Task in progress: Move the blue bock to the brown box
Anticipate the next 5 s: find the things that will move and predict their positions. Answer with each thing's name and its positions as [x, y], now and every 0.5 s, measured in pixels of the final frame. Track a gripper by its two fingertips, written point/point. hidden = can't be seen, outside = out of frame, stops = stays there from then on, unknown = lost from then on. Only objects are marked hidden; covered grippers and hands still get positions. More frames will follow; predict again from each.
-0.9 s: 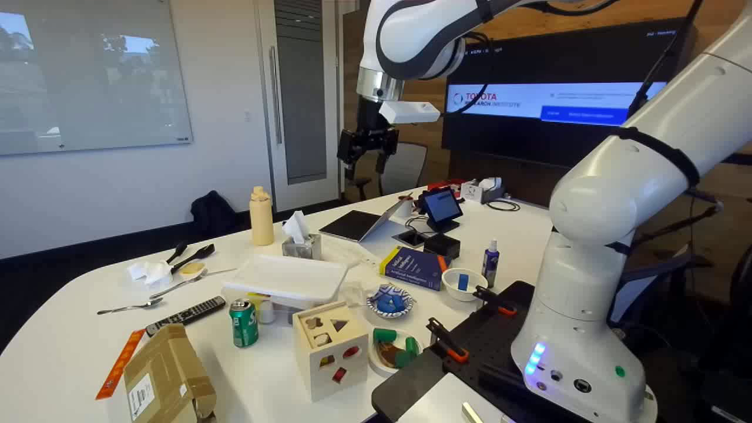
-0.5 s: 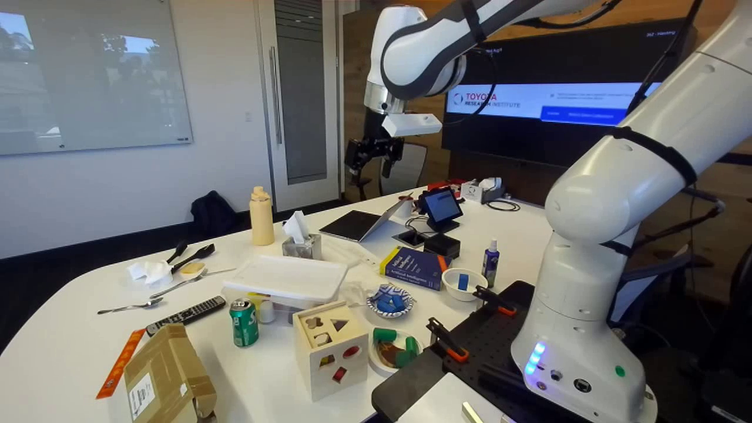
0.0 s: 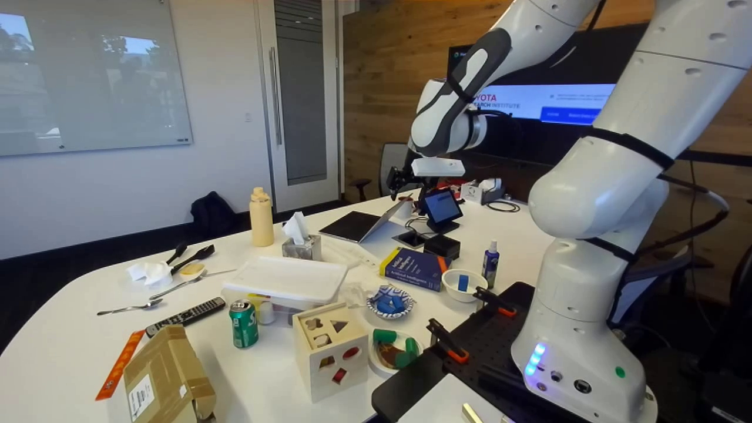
blue block: [463, 282] [463, 282] [463, 282] [463, 282] [463, 282] [463, 282] [463, 282] [461, 282] [456, 270] [437, 259] [390, 266]
gripper: [419, 196]/[393, 197] [460, 214]/[434, 213] [479, 247]/[453, 245] [485, 271]/[459, 267] [486, 279]/[460, 273] [481, 281]/[455, 274] [476, 282]/[455, 276] [469, 280]/[460, 278] [462, 264]/[453, 263] [444, 253]/[434, 254] [393, 261]/[383, 264]

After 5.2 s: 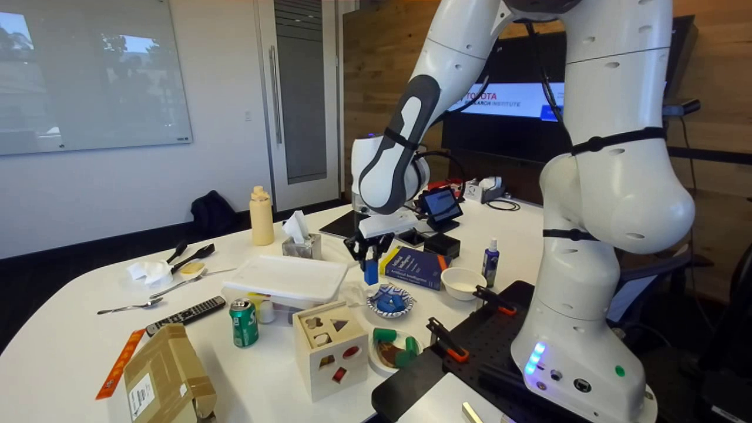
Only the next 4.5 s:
blue block: [371, 271] [342, 291] [341, 300] [338, 312] [333, 320] [328, 324] [322, 329] [321, 329] [323, 330] hidden
gripper: [374, 266]/[363, 269] [343, 284]/[331, 288] [343, 292]/[330, 296] [342, 306]/[329, 310] [335, 312]/[322, 316] [330, 316]/[317, 320] [325, 321]/[312, 326] [323, 320]/[310, 324] [326, 322]/[313, 327] [335, 315]/[303, 327]

